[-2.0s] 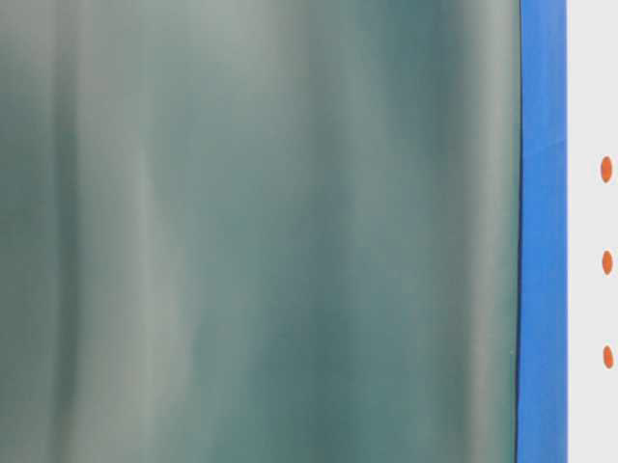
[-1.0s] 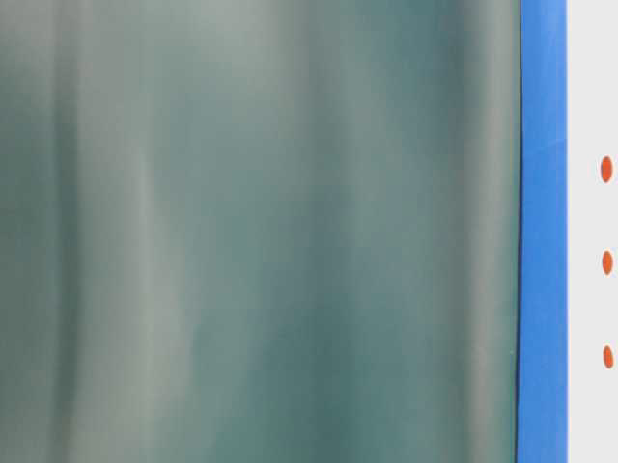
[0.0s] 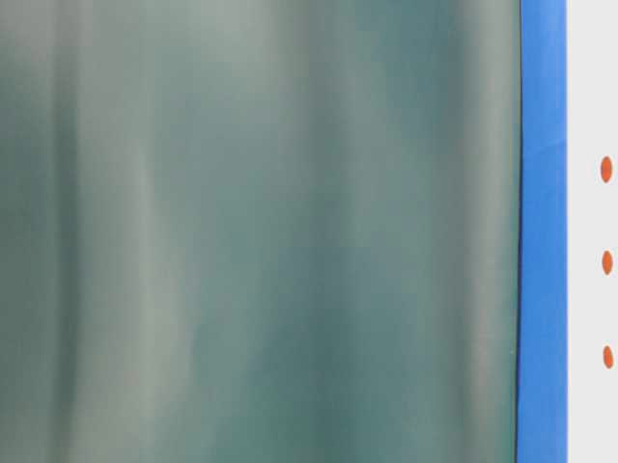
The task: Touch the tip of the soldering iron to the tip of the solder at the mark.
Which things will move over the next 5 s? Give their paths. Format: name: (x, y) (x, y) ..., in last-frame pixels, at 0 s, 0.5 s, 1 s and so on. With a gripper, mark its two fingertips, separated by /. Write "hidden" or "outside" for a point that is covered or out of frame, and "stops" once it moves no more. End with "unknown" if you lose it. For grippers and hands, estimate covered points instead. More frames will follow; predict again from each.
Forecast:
red soldering iron: hidden hidden hidden hidden (485, 85) (491, 113) (494, 134) (503, 137) (520, 151) (552, 196) (556, 197)
yellow solder wire: hidden hidden hidden hidden (520, 421) (549, 423) (571, 422) (589, 414) (600, 411) stops
left gripper: outside outside outside outside outside outside (551, 456)/(552, 461) (568, 452)/(571, 461) (580, 450)/(583, 461) stops
right gripper: outside outside outside outside (492, 12)/(489, 0) (501, 63)/(497, 50) (505, 101)/(502, 87) (515, 103)/(510, 89) (531, 117)/(526, 103) (564, 166)/(558, 152) (572, 167)/(566, 153)

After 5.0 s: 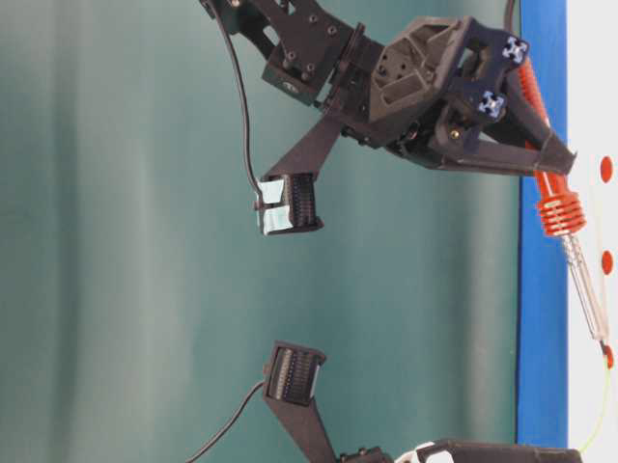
red soldering iron: (556, 197) (556, 197) (556, 197) (556, 197) (556, 197) (556, 196) (546, 186) (513, 149) (480, 112) (465, 93) (472, 94)
yellow solder wire: (602, 413) (602, 413) (602, 413) (602, 413) (593, 416) (539, 423) (512, 429) (514, 405) (516, 382) (526, 369) (546, 367)
left gripper: (580, 452)/(583, 461) (580, 452)/(583, 461) (580, 452)/(583, 461) (580, 452)/(583, 461) (573, 454)/(575, 461) outside outside outside outside (533, 364)/(538, 380) (555, 358)/(561, 374)
right gripper: (572, 167)/(566, 153) (572, 167)/(566, 153) (572, 167)/(566, 153) (572, 167)/(566, 153) (572, 167)/(566, 153) (571, 167)/(566, 153) (561, 154)/(556, 140) (528, 106)/(523, 93) (494, 59)/(491, 46) (479, 34)/(476, 21) (485, 35)/(482, 21)

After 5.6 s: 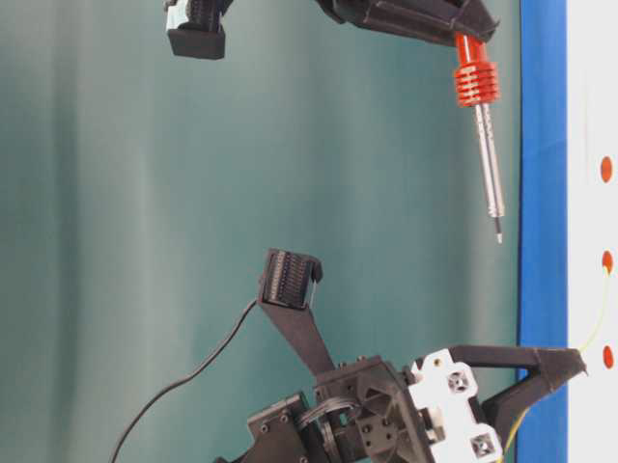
red soldering iron: (479, 95) (508, 101) (537, 108) (561, 113) (562, 115) (572, 115) (573, 115) (573, 115) (573, 115) (567, 114) (533, 95)
yellow solder wire: (568, 365) (569, 365) (570, 366) (571, 367) (571, 367) (569, 366) (568, 366) (568, 366) (549, 374) (515, 390) (508, 395)
left gripper: (580, 352)/(586, 368) (581, 353)/(587, 369) (582, 354)/(588, 371) (582, 355)/(588, 372) (583, 355)/(589, 372) (583, 353)/(589, 369) (582, 353)/(588, 369) (582, 353)/(588, 369) (555, 370)/(560, 386) (502, 411)/(507, 428) (486, 435)/(492, 452)
right gripper: (492, 36)/(490, 22) (521, 48)/(518, 34) (550, 60)/(546, 46) (573, 70)/(569, 56) (575, 71)/(570, 57) (586, 69)/(581, 56) (587, 69)/(582, 56) (587, 69)/(582, 56) (587, 69)/(582, 56) (581, 69)/(576, 56) (571, 69)/(566, 56)

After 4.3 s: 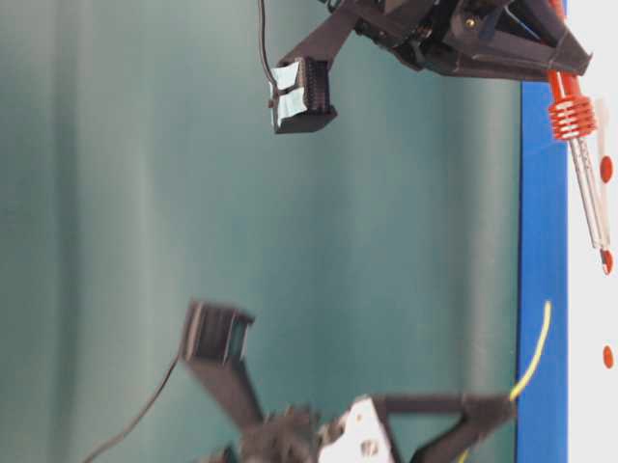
red soldering iron: (573, 115) (557, 113) (491, 65) (503, 58) (518, 53) (527, 51) (528, 53) (570, 58) (575, 63) stops
yellow solder wire: (519, 388) (508, 394) (508, 395) (491, 351) (487, 316) (511, 307) (515, 309) (516, 312) (518, 309) stops
left gripper: (512, 397)/(516, 414) (486, 435)/(493, 452) (486, 435)/(492, 452) (506, 339)/(511, 355) (537, 259)/(543, 274) (569, 246)/(574, 262) (575, 248)/(581, 264) (578, 253)/(584, 268) (580, 248)/(586, 264) stops
right gripper: (587, 69)/(582, 56) (571, 69)/(566, 56) outside outside outside outside outside outside outside outside outside

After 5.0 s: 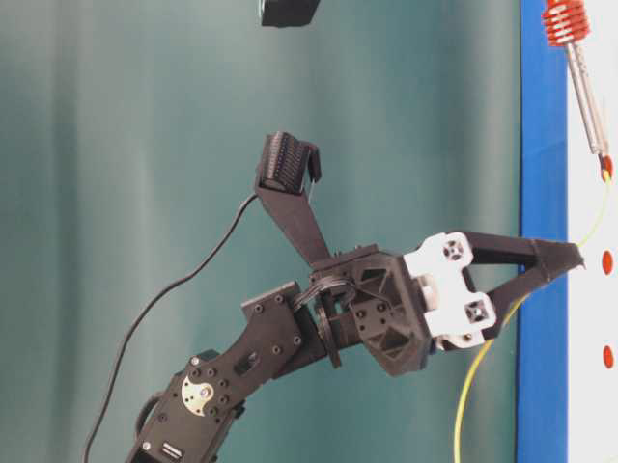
red soldering iron: (576, 64) (576, 64) (576, 64) (576, 63) (576, 63) (526, 59) (489, 52) (487, 44) hidden hidden hidden
yellow solder wire: (516, 306) (516, 306) (516, 306) (504, 307) (498, 331) (496, 349) (526, 367) (579, 397) hidden hidden hidden
left gripper: (577, 246)/(583, 262) (577, 246)/(583, 262) (577, 246)/(583, 262) (565, 246)/(570, 262) (535, 290)/(541, 307) (516, 324)/(523, 341) outside outside outside outside outside

